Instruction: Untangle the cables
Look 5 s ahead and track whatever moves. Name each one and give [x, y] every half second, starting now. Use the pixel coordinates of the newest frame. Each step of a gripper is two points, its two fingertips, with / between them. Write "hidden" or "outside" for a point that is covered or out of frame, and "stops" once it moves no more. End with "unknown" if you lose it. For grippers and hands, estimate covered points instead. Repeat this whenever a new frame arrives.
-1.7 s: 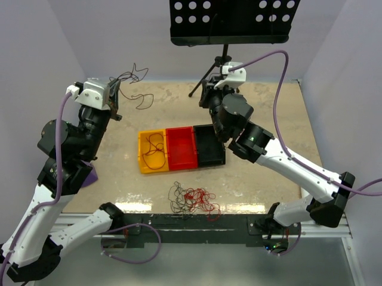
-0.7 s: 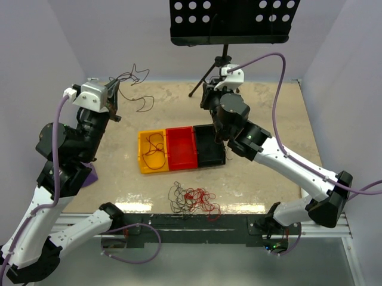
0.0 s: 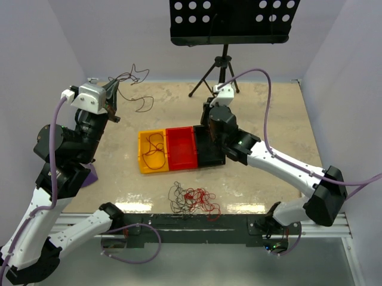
thin dark brown cable: [134, 88] [136, 89] [137, 89] [145, 94] [171, 105] [206, 122] [211, 140] hidden hidden hidden hidden
robot's left gripper: [117, 79]/[117, 79] [119, 80]/[119, 80] [120, 80]/[120, 80] [126, 82]/[126, 82] [156, 92]/[156, 92] [202, 119]/[202, 119] [203, 129]/[203, 130] [208, 139]/[208, 139] [206, 147]/[206, 147] [208, 146]/[208, 146] [205, 148]/[205, 148]
robot's right gripper: [206, 105]/[206, 105] [203, 124]/[203, 124] [199, 133]/[199, 133] [193, 134]/[207, 134] [205, 118]/[220, 119] [236, 121]/[249, 128] [220, 129]/[230, 136] [219, 131]/[222, 133] [221, 134]/[225, 138] [222, 133]/[228, 138] [223, 134]/[229, 139]

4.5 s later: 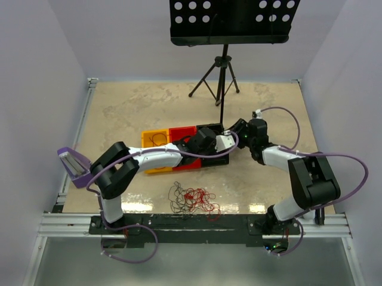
thin dark brown cable: hidden hidden hidden [211, 149] [210, 145] [209, 141] [209, 136] [208, 133] [210, 141] stops
robot's left gripper: [207, 146]/[207, 146] [205, 148]/[205, 149] [203, 137]/[208, 151] [200, 118]/[208, 136] [186, 132]/[195, 149] [177, 123]/[189, 137] [176, 122]/[189, 136] [176, 122]/[189, 135] [176, 121]/[189, 134] [175, 121]/[189, 134] [176, 117]/[190, 130]
robot's right gripper: [222, 133]/[229, 137] [223, 134]/[229, 139] [221, 134]/[225, 138] [221, 135]/[221, 135] [225, 124]/[225, 124] [206, 136]/[206, 136] [209, 118]/[209, 118] [204, 109]/[204, 109] [205, 125]/[205, 125] [213, 134]/[213, 134] [231, 119]/[231, 119]

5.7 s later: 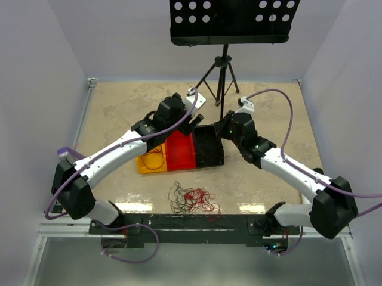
thin red cable: [201, 201] [201, 201] [201, 201] [201, 201] [201, 201] [201, 201] [201, 201] [201, 201] [199, 198] [193, 194] [184, 181]
thin black cable: [180, 198] [180, 198] [180, 198] [180, 198] [180, 198] [180, 198] [180, 198] [180, 198] [181, 197] [185, 193] [182, 175]
thin black cable: [182, 200] [182, 200] [182, 200] [182, 200] [182, 200] [182, 200] [182, 200] [182, 200] [183, 199] [185, 196] [184, 177]
robot's left gripper: [177, 108]/[192, 122] [174, 104]/[189, 117] [174, 97]/[189, 110] [165, 95]/[181, 107] [164, 96]/[181, 109] [163, 113]/[176, 131] [167, 141]/[172, 162] [166, 151]/[171, 171] [168, 147]/[174, 168] [177, 140]/[180, 163] [182, 145]/[185, 167]
robot's right gripper: [215, 124]/[215, 124] [206, 131]/[206, 131] [202, 140]/[202, 140] [198, 138]/[200, 139] [195, 125]/[207, 128] [211, 143]/[220, 145] [204, 183]/[213, 182] [202, 189]/[205, 189] [197, 167]/[197, 167] [191, 166]/[191, 166] [182, 154]/[182, 154]

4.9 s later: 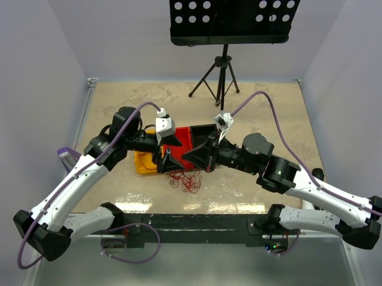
thin red cable: [185, 180] [176, 187] [176, 177] [175, 168] [174, 168] [175, 165] [180, 155] [185, 170] [190, 187] [192, 191] [193, 192]
thin black cable: [182, 175] [184, 181] [184, 176] [178, 172] [176, 169] [177, 165] [177, 155] [156, 127] [140, 103] [157, 109] [173, 118]
thin black cable: [184, 176] [186, 183] [186, 180] [181, 177] [180, 177] [181, 175] [183, 168] [193, 177] [202, 187] stops
robot's left gripper: [182, 145]/[184, 167] [183, 148]/[186, 165] [184, 155]/[184, 155] [182, 148]/[182, 148] [181, 144]/[181, 144] [184, 143]/[184, 143] [181, 134]/[181, 134] [167, 103]/[167, 103] [108, 34]/[108, 34] [123, 42]/[123, 42] [175, 98]/[175, 98]
robot's right gripper: [183, 155]/[183, 155] [180, 143]/[180, 143] [181, 152]/[186, 146] [196, 163]/[207, 155] [189, 173]/[198, 164] [178, 172]/[187, 162] [183, 164]/[183, 164] [200, 178]/[200, 178] [210, 187]/[210, 187] [212, 187]/[212, 187] [211, 183]/[211, 183]

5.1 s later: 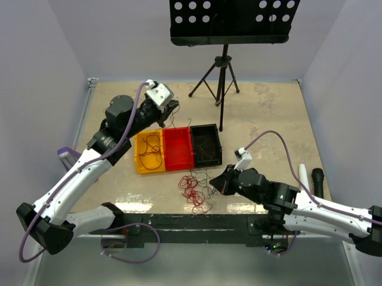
thin black cable: [175, 121] [179, 134] [182, 141] [180, 146] [179, 151] [178, 152] stops
thin black cable: [205, 185] [205, 186] [205, 187] [205, 189] [205, 191] [207, 192] [211, 193] stops
robot's left gripper: [178, 102]/[178, 102] [185, 114]/[185, 114] [190, 117]/[190, 117] [179, 129]/[180, 129] [174, 131]/[179, 136] [163, 133]/[175, 143] [159, 123]/[175, 136] [119, 94]/[141, 100] [120, 92]/[141, 98] [123, 97]/[143, 104] [143, 116]/[158, 129]
robot's right gripper: [211, 182]/[211, 182] [210, 184]/[210, 184] [210, 185]/[210, 185] [209, 186]/[209, 186] [208, 187]/[210, 187] [206, 187]/[213, 186] [191, 168]/[202, 166] [176, 143]/[182, 142] [169, 147]/[175, 146] [159, 139]/[178, 136] [184, 176]/[199, 172]

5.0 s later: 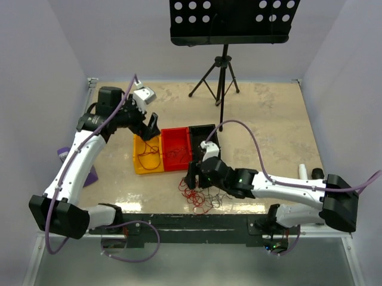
thin black cable: [211, 193] [210, 194] [205, 191] [197, 182] [185, 149] [167, 100] [165, 97] [160, 112] [166, 136] [175, 154] [175, 154]
robot's left gripper: [145, 118]/[159, 132] [148, 129]/[160, 144] [150, 138]/[161, 153] [158, 146]/[165, 165] [160, 137]/[165, 159] [162, 135]/[167, 158] [152, 129]/[163, 150] [129, 129]/[148, 144] [127, 126]/[147, 140] [128, 124]/[148, 137] [131, 123]/[150, 136]
robot's right gripper: [185, 179]/[200, 175] [192, 182]/[201, 180] [196, 177]/[196, 177] [193, 162]/[193, 162] [179, 129]/[179, 129] [173, 91]/[174, 91] [170, 88]/[170, 88] [163, 109]/[163, 109] [166, 129]/[166, 129] [172, 140]/[172, 140] [163, 132]/[177, 131]

